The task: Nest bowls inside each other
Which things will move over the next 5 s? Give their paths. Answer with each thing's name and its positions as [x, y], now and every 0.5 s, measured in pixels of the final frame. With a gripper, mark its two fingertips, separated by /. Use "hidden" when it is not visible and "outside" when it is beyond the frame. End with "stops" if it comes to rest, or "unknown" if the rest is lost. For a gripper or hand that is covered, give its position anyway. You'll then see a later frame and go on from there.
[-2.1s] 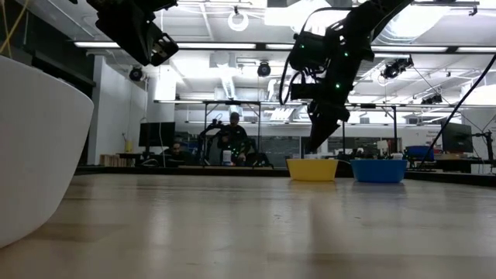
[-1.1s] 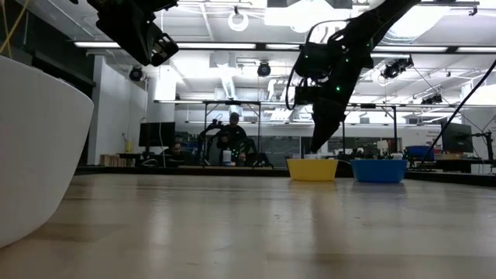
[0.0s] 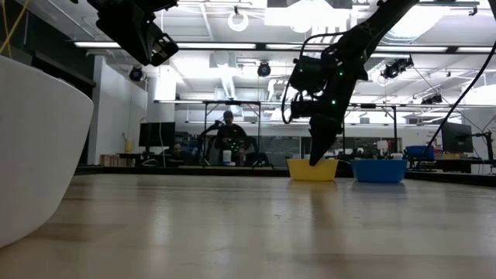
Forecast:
yellow bowl: [312, 170] [312, 170] [313, 170] [311, 143] [309, 117] [299, 89] [258, 55] [204, 25] [186, 10] [183, 8] [180, 6]
robot's left gripper: [145, 62]/[143, 61] [145, 62]/[143, 61] [143, 63]/[142, 62] [141, 65]/[139, 64] [139, 66]/[138, 65] [142, 58]/[141, 57] [115, 14]/[113, 12] [113, 7]/[111, 5] outside outside outside
robot's right gripper: [311, 163]/[311, 162] [311, 163]/[311, 162] [311, 162]/[311, 162] [312, 162]/[312, 162] [314, 114]/[314, 114] [331, 46]/[331, 46] [294, 29]/[294, 29] outside outside outside outside

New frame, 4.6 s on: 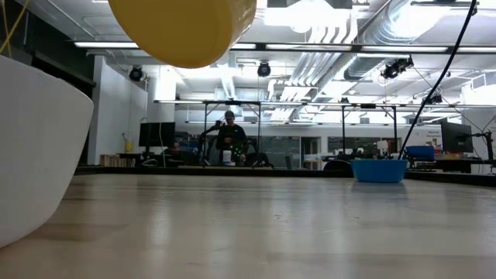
yellow bowl: [183, 8] [180, 5] [174, 3] [160, 3] [145, 4] [143, 3] [143, 3] [143, 2] [147, 2] [149, 2] [135, 4]

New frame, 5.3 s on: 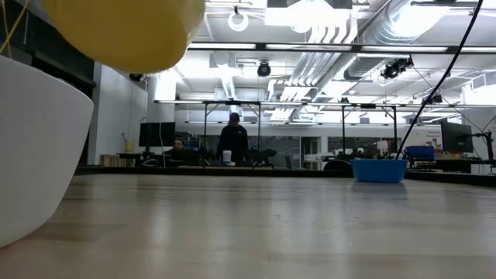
yellow bowl: [122, 6] [83, 14] [43, 23] [4, 31] hidden hidden hidden [8, 112] stops
robot's left gripper: outside outside outside outside outside outside outside outside [64, 88]/[55, 89] [154, 77]/[150, 76] [166, 53]/[163, 51]
robot's right gripper: outside outside outside outside outside outside outside outside [302, 1]/[297, 18] [348, 83]/[347, 85] [377, 104]/[382, 104]

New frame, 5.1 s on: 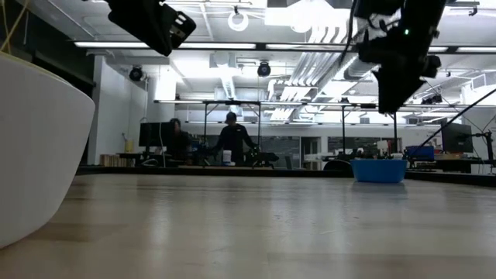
blue bowl: [378, 170] [378, 170] [378, 170] [378, 170] [378, 170] [378, 170] [378, 170] [378, 170] [378, 170] [370, 168] [331, 113]
robot's left gripper: [166, 53]/[163, 51] [166, 52]/[163, 51] [166, 52]/[163, 51] [166, 52]/[163, 51] [165, 52]/[162, 50] [165, 52]/[162, 50] [165, 52]/[162, 50] [165, 52]/[162, 50] [165, 52]/[162, 50] [165, 52]/[162, 50] [143, 61]/[140, 60]
robot's right gripper: [381, 111]/[389, 111] [378, 138]/[382, 135] [373, 144]/[377, 144] [375, 145]/[379, 145] [377, 145]/[380, 145] [376, 158]/[377, 158] [375, 166]/[376, 165] [375, 166]/[376, 165] [376, 165]/[376, 165] [372, 162]/[372, 162] [345, 101]/[345, 101]

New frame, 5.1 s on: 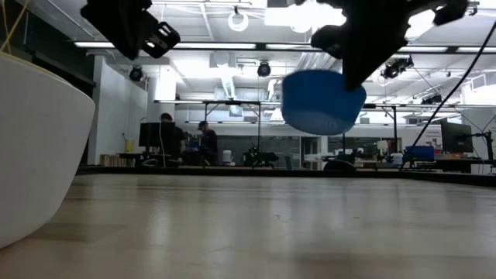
blue bowl: [323, 102] [297, 101] [258, 47] [232, 18] [220, 19] [211, 19] [211, 21] [228, 40] [226, 52] stops
robot's left gripper: [133, 58]/[129, 55] [101, 17]/[96, 13] outside outside outside outside outside outside outside [158, 11]/[152, 10] [166, 26]/[153, 24]
robot's right gripper: [347, 90]/[346, 90] [350, 88]/[350, 88] [312, 17]/[312, 17] outside outside outside outside [293, 10]/[293, 10] [291, 43]/[291, 43] stops

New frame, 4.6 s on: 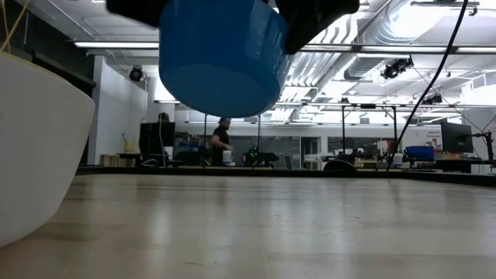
blue bowl: [226, 53] [228, 55] [219, 47] [209, 43] [208, 42] [208, 38] [207, 29] [206, 22] [204, 19] [202, 19] [194, 25]
robot's left gripper: [161, 18]/[155, 17] [170, 26]/[149, 23] [173, 27]/[143, 25] [159, 34]/[128, 38] [153, 37]/[138, 39] [145, 37]/[144, 37] [144, 31]/[144, 31] [140, 25]/[140, 25] [134, 21]/[134, 21] [129, 21]/[129, 21] [122, 20]/[122, 20]
robot's right gripper: [290, 44]/[290, 44] [293, 44]/[292, 44] [283, 37]/[283, 37] [267, 31]/[267, 31] [264, 29]/[264, 29] [264, 29]/[264, 29] [267, 20]/[258, 21] [271, 9]/[260, 8] [260, 7]/[249, 5] [258, 13]/[248, 11] [258, 11]/[238, 7]

